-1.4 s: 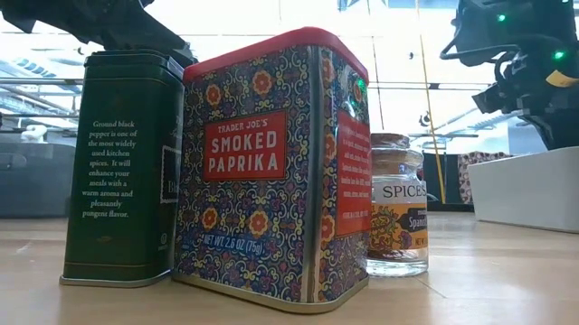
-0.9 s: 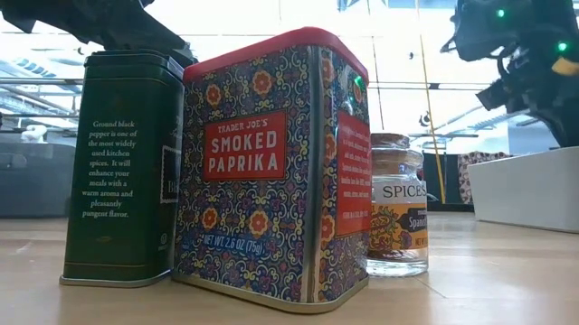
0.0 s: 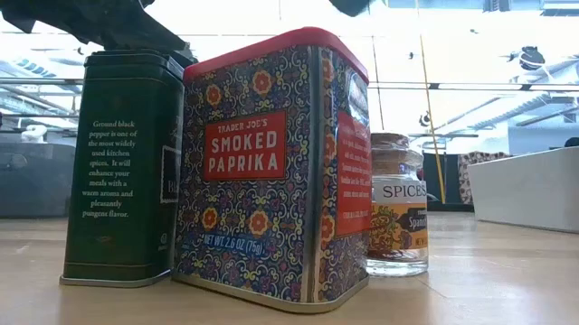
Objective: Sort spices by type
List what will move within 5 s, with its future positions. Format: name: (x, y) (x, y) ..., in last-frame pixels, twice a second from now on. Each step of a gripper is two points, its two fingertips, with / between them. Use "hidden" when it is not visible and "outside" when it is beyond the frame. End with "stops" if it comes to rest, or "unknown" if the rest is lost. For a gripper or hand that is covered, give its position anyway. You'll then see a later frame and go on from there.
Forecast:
green black pepper tin: (125, 168) (125, 168) (125, 168) (125, 168) (131, 167) (126, 168) (121, 168) (101, 167) (77, 165) hidden hidden
robot's left gripper: (193, 64)/(185, 46) (192, 66)/(184, 48) (192, 67)/(183, 49) (192, 67)/(184, 50) (192, 67)/(184, 50) (192, 67)/(184, 50) (186, 105)/(178, 88) (190, 95)/(182, 77) stops
robot's right gripper: outside (179, 19)/(170, 19) (172, 39)/(142, 34) (197, 61)/(156, 54) (209, 95)/(164, 81) (200, 96)/(151, 76) (196, 96)/(148, 76) (178, 139)/(129, 116) (164, 130)/(116, 110) (163, 127)/(133, 114) (253, 36)/(238, 38)

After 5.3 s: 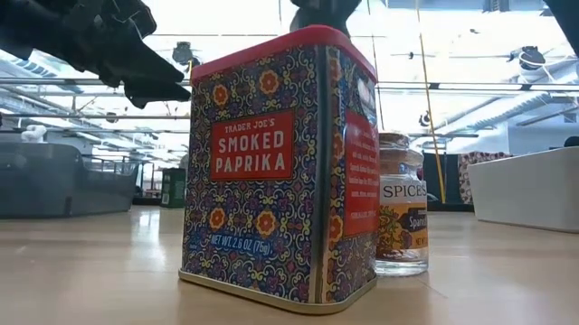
green black pepper tin: hidden hidden (539, 129) (552, 157) hidden hidden hidden hidden hidden hidden hidden
robot's left gripper: (191, 95)/(183, 78) (191, 95)/(184, 79) (192, 99)/(185, 83) (193, 104)/(187, 89) (195, 101)/(189, 86) (195, 101)/(188, 86) (195, 101)/(189, 86) (195, 101)/(189, 86) (195, 101)/(189, 86) (195, 101)/(189, 86) (207, 62)/(199, 41)
robot's right gripper: (338, 29)/(329, 37) (452, 63)/(447, 65) (528, 99)/(520, 102) (571, 126)/(557, 128) (561, 149)/(547, 149) (559, 149)/(545, 149) (565, 160)/(551, 159) (574, 160)/(553, 158) (575, 160)/(551, 158) (543, 120)/(524, 125) (397, 5)/(390, 18)

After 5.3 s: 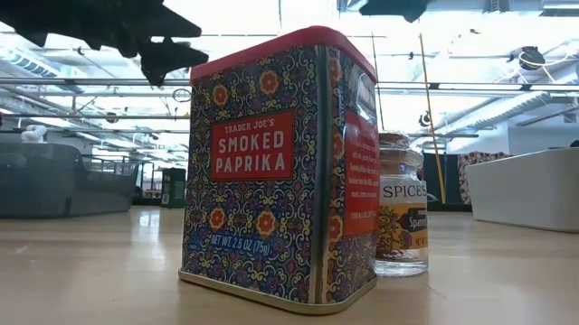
robot's left gripper: (208, 56)/(200, 31) (114, 47)/outside outside outside outside outside outside outside outside outside outside
robot's right gripper: outside/(359, 13) (348, 68)/(336, 76) (350, 22)/(335, 40) outside/(329, 6) outside/(333, 15) outside/(334, 15) outside/(335, 18) outside/(335, 19) outside/(335, 19) outside/(335, 19) outside

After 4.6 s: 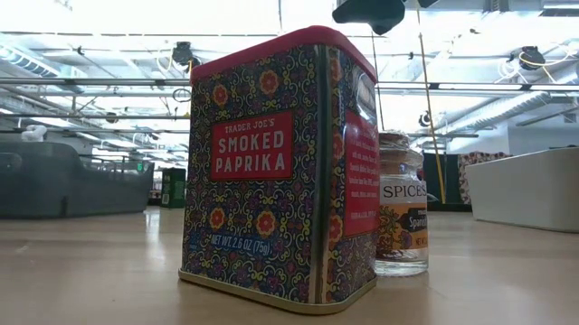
green black pepper tin: hidden hidden (191, 29) (242, 27) (267, 43) (271, 44) (274, 44) (314, 54) (437, 74) (500, 106) (532, 116)
robot's left gripper: outside outside (185, 36)/(179, 16) (223, 43)/(217, 23) (252, 52)/(251, 34) (254, 54)/(254, 36) (255, 56)/(255, 34) (243, 31)/(238, 10) outside outside outside
robot's right gripper: outside/(335, 19) outside outside outside/(274, 10) outside/(266, 40) (260, 5)/(262, 42) (260, 16)/(260, 30) (306, 18)/(305, 29) (419, 53)/(420, 59) (467, 90)/(464, 97) (496, 106)/(492, 114)

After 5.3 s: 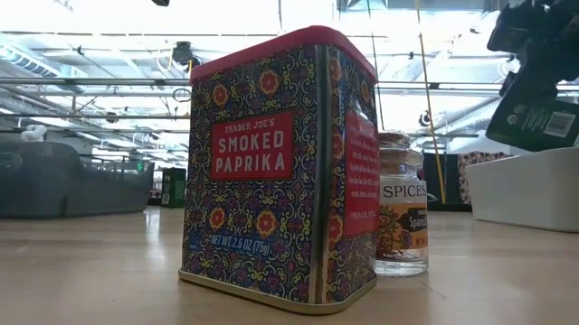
green black pepper tin: (536, 118) (480, 108) (420, 109) (368, 123) (392, 33) (377, 24) (362, 15) (353, 51) (347, 116) hidden hidden
robot's left gripper: outside outside outside outside outside outside (326, 5)/outside (316, 49)/(326, 34) (307, 42)/(315, 26) (306, 45)/(315, 30) (306, 48)/(314, 34)
robot's right gripper: (499, 110)/(494, 118) (474, 91)/(469, 100) (404, 85)/(409, 87) (378, 112)/(383, 115) outside outside outside (349, 45)/(353, 49) (371, 116)/(379, 119) (356, 151)/(366, 152) (348, 167)/(359, 166)

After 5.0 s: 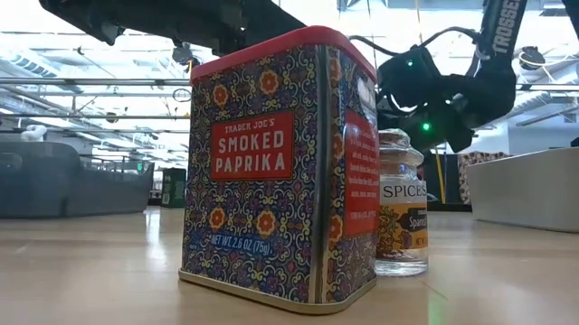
green black pepper tin: hidden hidden hidden hidden hidden hidden hidden hidden hidden (405, 116) (476, 125)
robot's left gripper: (306, 48)/(314, 34) (306, 49)/(314, 35) (306, 50)/(314, 35) (304, 61)/(312, 49) (296, 98)/(304, 92) (296, 103)/(303, 96) (296, 102)/(304, 96) (296, 102)/(304, 96) (296, 102)/(303, 96) (293, 109)/(300, 105) (294, 108)/(301, 101)
robot's right gripper: (348, 167)/(359, 166) (344, 165)/(360, 164) (345, 122)/(359, 126) (342, 131)/(355, 137) (345, 159)/(358, 164) (349, 162)/(360, 166) (350, 174)/(363, 177) (354, 176)/(365, 179) (355, 161)/(361, 163) (404, 73)/(406, 80) (525, 47)/(517, 58)

